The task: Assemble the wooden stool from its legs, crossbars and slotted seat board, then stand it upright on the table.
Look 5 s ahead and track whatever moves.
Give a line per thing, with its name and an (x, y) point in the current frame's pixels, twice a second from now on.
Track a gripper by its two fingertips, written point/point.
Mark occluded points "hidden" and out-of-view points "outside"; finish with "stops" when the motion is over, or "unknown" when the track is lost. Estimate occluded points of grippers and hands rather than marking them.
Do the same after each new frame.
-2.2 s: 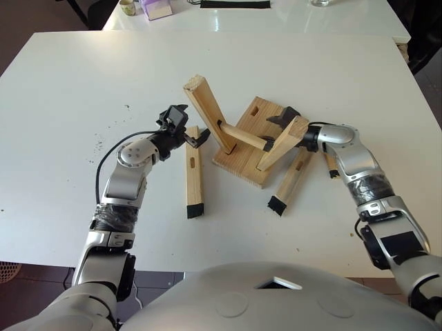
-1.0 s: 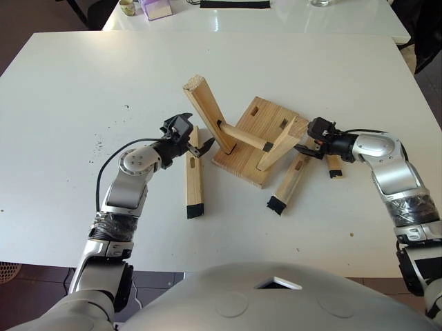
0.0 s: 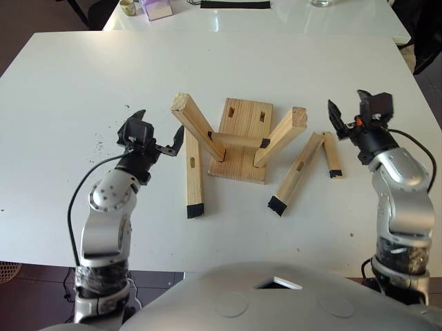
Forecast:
slotted wooden seat board: (241, 140) (272, 154) (271, 148) (271, 143) (274, 144) (276, 145) (280, 148) (285, 153) (287, 157) (283, 153) (272, 147)
wooden leg: (198, 126) (220, 125) (223, 117) (225, 111) (226, 104) (228, 99) (235, 97) (245, 95) (250, 95) (252, 86) (254, 71)
wooden leg: (282, 137) (298, 152) (298, 148) (297, 146) (285, 147) (278, 147) (275, 149) (269, 152) (263, 154) (251, 139) (226, 114)
wooden crossbar: (239, 140) (257, 148) (258, 141) (259, 137) (254, 132) (251, 129) (253, 128) (255, 126) (256, 124) (252, 114) (244, 99)
wooden leg with black-taped end: (296, 174) (320, 197) (322, 198) (326, 199) (331, 196) stops
wooden crossbar with black-taped end: (332, 155) (347, 158) (349, 159) (351, 159) (356, 161) (358, 161) (358, 162) (365, 167) (376, 175) stops
left gripper: (146, 110)/(183, 125) (174, 101)/(213, 130) (191, 121)/(225, 146) (205, 137)/(233, 158) (203, 125)/(229, 147) (197, 101)/(220, 126) (194, 104)/(216, 131) (202, 127)/(223, 156) (221, 147)/(240, 177) (227, 147)/(245, 178) (205, 127)/(224, 154)
right gripper: (358, 90)/(329, 100) (300, 94)/(272, 101) (305, 108)/(288, 127) (311, 127)/(304, 153) (320, 107)/(307, 128) (311, 91)/(299, 113) (309, 105)/(304, 128) (319, 109)/(316, 133) (329, 105)/(325, 129) (330, 123)/(329, 145) (316, 121)/(317, 145)

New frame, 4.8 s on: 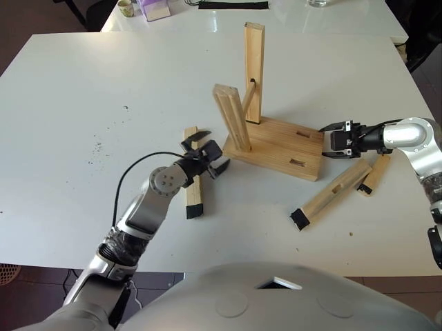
slotted wooden seat board: (276, 147) (267, 148) (261, 154) (248, 159) (244, 159) stops
wooden leg: (254, 72) (255, 70) (270, 75) (286, 85) stops
wooden leg: (232, 117) (217, 108) (216, 100) (217, 85) stops
wooden crossbar with black-taped end: (376, 175) (376, 175) (376, 175) (376, 175) (376, 175) (375, 175) (374, 174) (373, 173) (376, 166) (375, 151) (383, 91)
left gripper: (211, 132)/(230, 159) (195, 121)/(215, 147) (211, 127)/(229, 155) (198, 118)/(218, 145) (180, 111)/(204, 138) (149, 143)/(178, 166) (152, 146)/(181, 169) (155, 149)/(184, 172) (157, 152)/(185, 174) (157, 149)/(185, 171) (149, 116)/(185, 139)
right gripper: (318, 131)/(321, 154) (314, 107)/(311, 132) (293, 129)/(295, 151) (277, 140)/(278, 163) (309, 123)/(300, 144) (388, 133)/(364, 142) (376, 162)/(355, 166) (367, 183)/(349, 184) (374, 176)/(358, 173) (378, 166)/(370, 166) (386, 112)/(376, 112)

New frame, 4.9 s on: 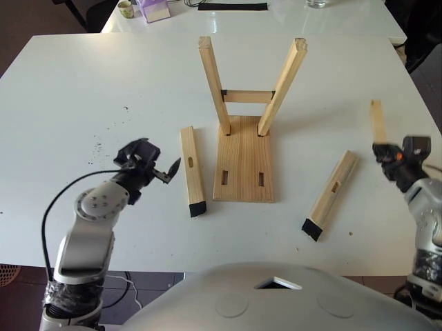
wooden crossbar with black-taped end: (378, 128) (358, 24) (288, 53) (244, 92) (197, 122) (175, 143) (176, 149) (180, 156) (182, 157) (183, 151) (187, 149)
left gripper: (148, 139)/(180, 158) (188, 52)/(225, 84) (256, 37)/(277, 70) (257, 75)/(266, 97) (205, 110)/(212, 127) (181, 134)/(187, 148) (182, 141)/(187, 153) (187, 148)/(191, 161) (189, 150)/(192, 162) (188, 146)/(193, 159) (188, 147)/(195, 162)
right gripper: (382, 145)/(373, 145) (368, 51)/(359, 59) (317, 76)/(315, 96) (303, 109)/(304, 129) (307, 122)/(305, 139) (305, 136)/(302, 152) (300, 146)/(297, 162) (299, 150)/(295, 166) (296, 152)/(293, 168) (293, 154)/(290, 170) (292, 154)/(289, 170)

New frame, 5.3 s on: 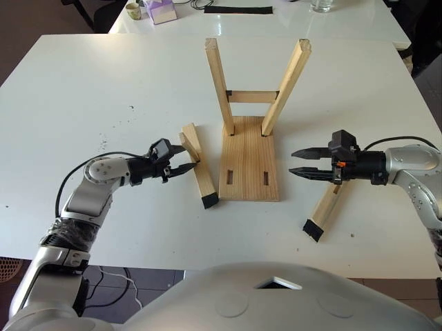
wooden crossbar with black-taped end: (189, 147) (190, 147) (191, 147) (193, 152) (189, 143) (200, 145) (195, 147) (194, 147) (195, 149) (193, 148) (192, 146)
left gripper: (188, 148)/(197, 163) (179, 105)/(190, 121) (170, 63)/(184, 79) (209, 137)/(218, 146) (183, 58)/(196, 67) (197, 88)/(209, 93) (190, 56)/(205, 64) (205, 114)/(219, 125) (208, 179)/(219, 190) (194, 174)/(206, 187) (188, 167)/(206, 178)
right gripper: (291, 154)/(289, 170) (293, 151)/(290, 167) (295, 148)/(292, 164) (291, 153)/(289, 169) (290, 154)/(288, 170) (286, 155)/(284, 171) (284, 157)/(282, 172) (289, 158)/(286, 174) (291, 161)/(287, 177) (290, 163)/(286, 179) (289, 165)/(285, 181)

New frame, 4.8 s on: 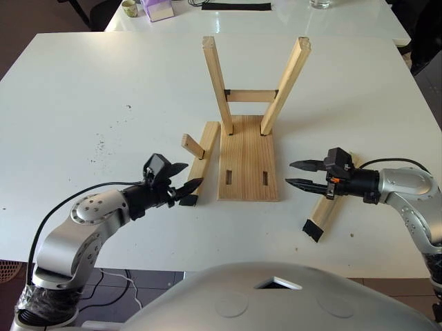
wooden leg with black-taped end: (201, 163) (201, 163) (176, 141) (180, 86) (230, 33) (278, 56) (325, 78) (336, 69) (338, 52) (321, 110) (311, 148)
wooden crossbar with black-taped end: (193, 146) (192, 146) (161, 126) (131, 69) (130, 14) (169, 49) (208, 84) (225, 74) (237, 52) (249, 116) (257, 157)
left gripper: (189, 165)/(204, 179) (188, 170)/(209, 178) (162, 153)/(181, 157) (164, 100)/(187, 109) (199, 49)/(227, 70) (223, 83)/(244, 108) (247, 117)/(260, 146) (229, 125)/(242, 150) (202, 126)/(216, 146) (191, 130)/(206, 148) (184, 132)/(199, 148)
right gripper: (289, 164)/(285, 180) (289, 166)/(285, 181) (289, 164)/(284, 179) (288, 129)/(285, 150) (289, 83)/(287, 111) (292, 90)/(290, 115) (295, 97)/(292, 119) (298, 84)/(294, 104) (301, 66)/(297, 85) (295, 113)/(295, 134) (293, 145)/(295, 167)

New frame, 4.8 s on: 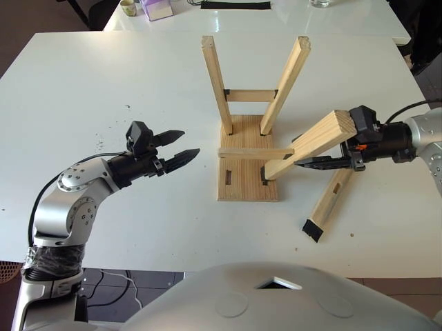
slotted wooden seat board: (248, 159) (251, 162) (248, 161) (244, 157) (241, 154) stops
wooden leg: (287, 85) (290, 87) (283, 85) (274, 81) (269, 77) stops
wooden leg: (218, 85) (221, 88) (214, 88) (207, 86) (202, 84) stops
wooden crossbar: (251, 96) (254, 99) (248, 98) (240, 95) (236, 92) stops
wooden leg with black-taped end: (311, 145) (312, 153) (306, 155) (299, 151) (294, 144) stops
wooden leg with black-taped end: (331, 197) (331, 197) (331, 197) (331, 197) (331, 197) (331, 197) (331, 197) (326, 192) (327, 176) (338, 156) (346, 146)
wooden crossbar with black-taped end: (256, 154) (259, 162) (255, 165) (249, 162) (245, 157) stops
left gripper: (185, 132)/(200, 149) (183, 130)/(198, 146) (182, 129)/(198, 145) (185, 129)/(201, 145) (187, 130)/(204, 145) (185, 141)/(202, 155) (179, 159)/(197, 171) (179, 160)/(198, 172) (183, 158)/(202, 172) (184, 157)/(203, 171) (185, 153)/(203, 168)
right gripper: (292, 141)/(294, 163) (294, 149)/(296, 171) (288, 152)/(290, 174) (283, 150)/(284, 173) (282, 149)/(280, 172) (305, 167)/(298, 189) (344, 198)/(330, 219) (335, 202)/(322, 213) (318, 180)/(308, 185) (335, 163)/(324, 167) (352, 156)/(339, 161)

